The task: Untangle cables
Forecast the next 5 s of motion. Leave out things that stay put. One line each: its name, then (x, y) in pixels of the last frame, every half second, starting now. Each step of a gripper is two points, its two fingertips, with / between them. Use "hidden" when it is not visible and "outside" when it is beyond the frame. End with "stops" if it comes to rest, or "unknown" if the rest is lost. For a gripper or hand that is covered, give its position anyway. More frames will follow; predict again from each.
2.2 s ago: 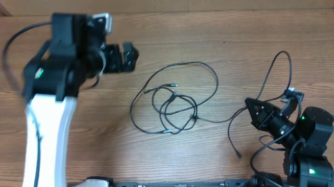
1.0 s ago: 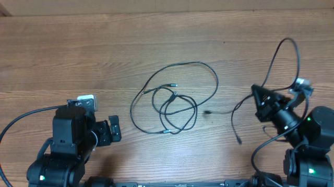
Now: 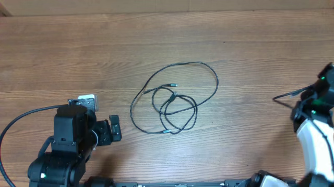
black cable with black plugs: (316, 94) (325, 93) (326, 96) (325, 99) (325, 99) hidden (325, 99) stops
long black cable with silver plugs: (174, 96) (174, 96) (174, 96) (174, 96) (174, 96) (174, 96) (174, 96) (174, 96) (173, 98) (173, 101) (173, 103)
short coiled black cable: (175, 109) (175, 109) (175, 109) (175, 109) (175, 109) (175, 109) (175, 109) (175, 109) (173, 112) (171, 115) (170, 118)
robot's left gripper: (87, 122)/(117, 118) (87, 122)/(117, 118) (87, 122)/(117, 119) (87, 122)/(117, 119) (87, 122)/(117, 119) (87, 122)/(117, 119) (87, 122)/(117, 119) (87, 122)/(117, 118) (87, 122)/(117, 119) (87, 121)/(117, 117) (92, 110)/(121, 106)
robot's right gripper: outside outside outside outside outside (235, 65)/(252, 77) (210, 81)/(231, 89) (213, 80)/(227, 84) (215, 81)/(216, 81) (207, 89)/(207, 89) (209, 97)/(209, 97)

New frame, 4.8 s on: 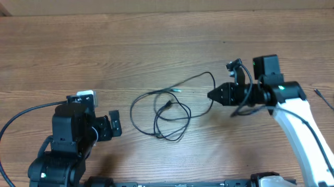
long black cable with silver plugs: (172, 103) (175, 104) (177, 105) (180, 106) (182, 109) (178, 114) (183, 106) (186, 106) stops
short coiled black cable: (170, 117) (171, 119) (171, 121) (172, 122) (170, 126) (155, 125) (149, 104) (155, 104) (161, 104) stops
robot's left gripper: (87, 115)/(117, 112) (111, 108)/(137, 106) (138, 145)/(154, 127) (144, 152)/(165, 137) (160, 148)/(162, 146) (120, 111)/(120, 111) (84, 75)/(84, 75) (106, 97)/(128, 76) (131, 122)/(148, 104) (151, 129)/(162, 114) (154, 136)/(166, 121)
robot's right gripper: (210, 96)/(210, 96) (205, 97)/(205, 97) (204, 97)/(204, 97) (204, 97)/(204, 97) (204, 99)/(204, 99) (213, 105)/(213, 105) (256, 114)/(256, 114) (254, 108)/(254, 108) (252, 114)/(252, 114) stops

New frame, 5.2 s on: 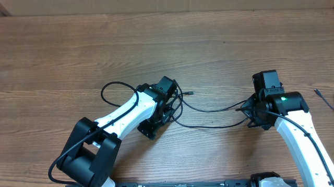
long black cable with silver plugs: (188, 105) (188, 105) (190, 105) (187, 103) (194, 114) (192, 113) (207, 103) (258, 81) (254, 84) (242, 88) (244, 95)
short coiled black cable: (161, 104) (162, 104) (175, 111) (133, 89) (119, 83) (141, 84) (160, 85) (165, 87) (166, 91) (165, 95) (165, 95)
robot's left gripper: (152, 136)/(165, 118) (158, 135)/(167, 121) (159, 128)/(159, 128) (106, 88)/(106, 88) (87, 79)/(87, 79) (141, 71)/(141, 71) (155, 77)/(155, 77) (156, 77)/(156, 77) (152, 88)/(157, 86) (146, 96)/(163, 90) (141, 91)/(163, 86)
robot's right gripper: (252, 115)/(252, 115) (252, 115)/(252, 115) (252, 115)/(252, 115) (252, 116)/(252, 116) (252, 110)/(252, 110) (226, 100)/(226, 100) (265, 94)/(265, 94) (298, 56)/(298, 56) (255, 66)/(255, 66) (253, 62)/(253, 62) (263, 76)/(263, 76)

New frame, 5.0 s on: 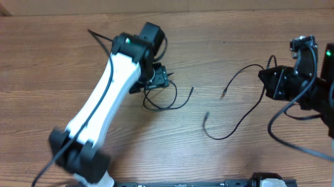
long black cable with silver plugs: (243, 96) (257, 90) (252, 101) (242, 118) (237, 121) (233, 124) (231, 122) (230, 118) (230, 112) (230, 106) (230, 104)
robot's left gripper: (141, 90)/(162, 86) (108, 113)/(141, 104) (93, 129)/(122, 113) (111, 105)/(140, 94) (72, 103)/(103, 92) (69, 115)/(100, 103) (72, 112)/(103, 100) (76, 115)/(105, 104) (76, 118)/(107, 109) (68, 119)/(101, 110) (69, 118)/(102, 109)
robot's right gripper: (262, 75)/(262, 75) (276, 76)/(276, 76) (287, 70)/(287, 70) (304, 84)/(304, 84) (287, 81)/(287, 81) (247, 80)/(247, 80) (226, 93)/(227, 94) (215, 94)/(228, 96) (220, 76)/(250, 80) (251, 96)/(282, 107) (239, 91)/(267, 105)

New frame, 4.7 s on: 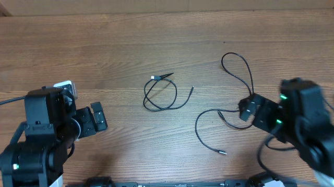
long black cable with silver plugs: (230, 104) (230, 104) (230, 104) (229, 104) (222, 102) (214, 101) (219, 100) (222, 105) (217, 113) (219, 119) (226, 119)
robot's right gripper: (241, 105)/(270, 118) (245, 83)/(271, 97) (246, 88)/(266, 96) (245, 94)/(257, 99) (245, 101)/(253, 104) (228, 108)/(228, 108) (245, 94)/(245, 94) (267, 84)/(267, 84) (242, 102)/(242, 102) (215, 110)/(220, 113) (216, 110)/(233, 120)

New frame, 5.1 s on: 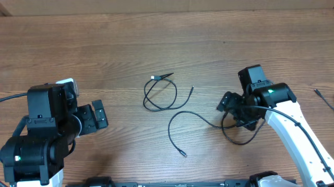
long black cable with silver plugs: (227, 118) (227, 118) (227, 118) (227, 117) (223, 110) (218, 104) (222, 97) (225, 95) (225, 95) (225, 96) (221, 98)
robot's left gripper: (70, 117)/(102, 109) (70, 117)/(102, 109) (70, 117)/(102, 109) (70, 117)/(102, 109) (70, 117)/(102, 109) (71, 116)/(103, 107) (74, 114)/(105, 105) (77, 117)/(108, 109) (78, 133)/(109, 126) stops
robot's right gripper: (220, 109)/(241, 122) (233, 117)/(248, 139) (229, 122)/(238, 146) (226, 124)/(234, 148) (229, 132)/(233, 141) (236, 118)/(236, 118) (278, 61)/(278, 61) (279, 65)/(279, 65) (279, 64)/(279, 65) (277, 67)/(277, 67) (256, 88)/(256, 88)

